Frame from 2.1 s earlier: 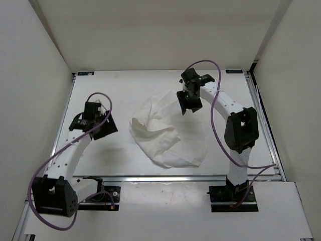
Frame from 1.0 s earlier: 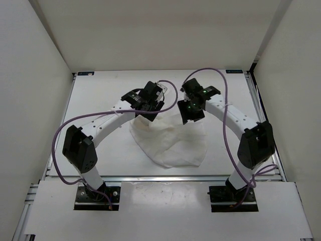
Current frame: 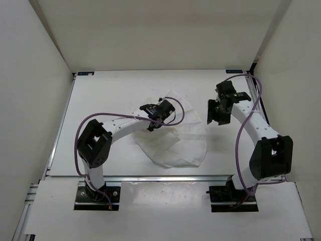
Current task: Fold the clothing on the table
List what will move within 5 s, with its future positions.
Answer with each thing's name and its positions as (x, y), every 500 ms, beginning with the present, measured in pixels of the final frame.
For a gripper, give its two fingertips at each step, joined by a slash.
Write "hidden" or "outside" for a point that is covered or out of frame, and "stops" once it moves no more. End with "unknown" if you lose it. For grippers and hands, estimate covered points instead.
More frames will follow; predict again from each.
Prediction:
white pleated skirt: (170, 132) (170, 132) (167, 125) (162, 122) (156, 122) (155, 121) (156, 119) (155, 120) (154, 120) (154, 120) (156, 121)
robot's left gripper: (141, 122)/(145, 125) (147, 119)/(147, 119) (151, 91)/(151, 91) (121, 132)/(121, 132) (119, 131)/(119, 131) (135, 148)/(135, 148) (130, 146)/(130, 146) (128, 147)/(128, 147) stops
robot's right gripper: (209, 123)/(219, 124) (210, 123)/(219, 125) (209, 125)/(219, 126) (189, 128)/(197, 129) (181, 139)/(185, 140) (185, 107)/(192, 108) (179, 126)/(186, 126) (171, 123)/(176, 124) (177, 138)/(183, 139) (172, 141)/(175, 143) (174, 145)/(174, 145)

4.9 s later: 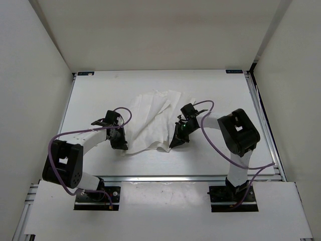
white pleated skirt: (154, 120) (166, 123) (165, 127) (165, 128) (165, 128) (165, 127) (168, 124) (171, 121) (174, 123) (171, 120) (169, 119)
robot's left gripper: (127, 148)/(127, 148) (131, 144)/(131, 144) (133, 150)/(133, 150) (132, 150)/(132, 150) (132, 150)/(132, 150) (132, 150)/(132, 150) (133, 119)/(133, 119) (135, 99)/(135, 99) (130, 93)/(130, 93) (140, 90)/(140, 90) (140, 95)/(140, 95)
robot's right gripper: (171, 147)/(171, 147) (195, 142)/(195, 142) (193, 136)/(193, 136) (189, 147)/(189, 147) (198, 146)/(201, 148) (189, 149)/(191, 150) (195, 110)/(195, 110) (200, 101)/(200, 101) (212, 90)/(212, 90) (207, 94)/(207, 94) (202, 91)/(202, 91)

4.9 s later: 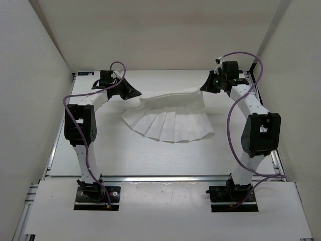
white pleated skirt: (170, 118) (168, 122) (166, 131) (162, 130) (156, 129) (155, 129) (155, 129) (162, 132) (169, 136) (176, 137) (182, 135)
robot's left gripper: (140, 94)/(140, 94) (137, 116)/(137, 116) (135, 133)/(135, 133) (128, 122)/(128, 122) (128, 99)/(132, 97) (124, 101)/(128, 101) (121, 100)/(121, 100) (128, 115)/(128, 115) (133, 129)/(133, 129) (132, 130)/(132, 130) (136, 132)/(136, 132)
robot's right gripper: (202, 89)/(202, 89) (200, 118)/(200, 118) (196, 143)/(196, 143) (200, 150)/(203, 150) (192, 133)/(201, 134) (190, 137)/(201, 140) (191, 141)/(202, 145) (193, 136)/(203, 141) (200, 136)/(211, 141) (200, 138)/(210, 143) (201, 140)/(201, 140)

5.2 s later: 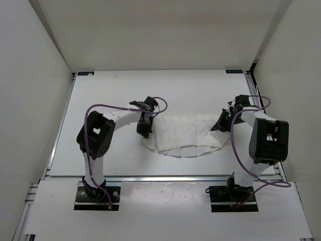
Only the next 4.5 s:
white pleated skirt: (185, 135) (185, 130) (172, 130) (169, 131) (166, 131) stops
robot's left gripper: (147, 137)/(147, 137) (154, 141)/(154, 141) (154, 140)/(154, 140) (147, 136)/(147, 136) (142, 111)/(142, 111) (143, 107)/(143, 107) (146, 116)/(146, 116) (147, 138)/(147, 138) (143, 138)/(143, 138) (123, 135)/(129, 134)
robot's right gripper: (212, 130)/(212, 130) (199, 114)/(199, 114) (169, 118)/(169, 118) (153, 124)/(159, 128) (173, 108)/(173, 108) (149, 136)/(149, 136) (162, 129)/(162, 129) (187, 120)/(187, 120) (201, 117)/(202, 118) (207, 119)/(210, 122)

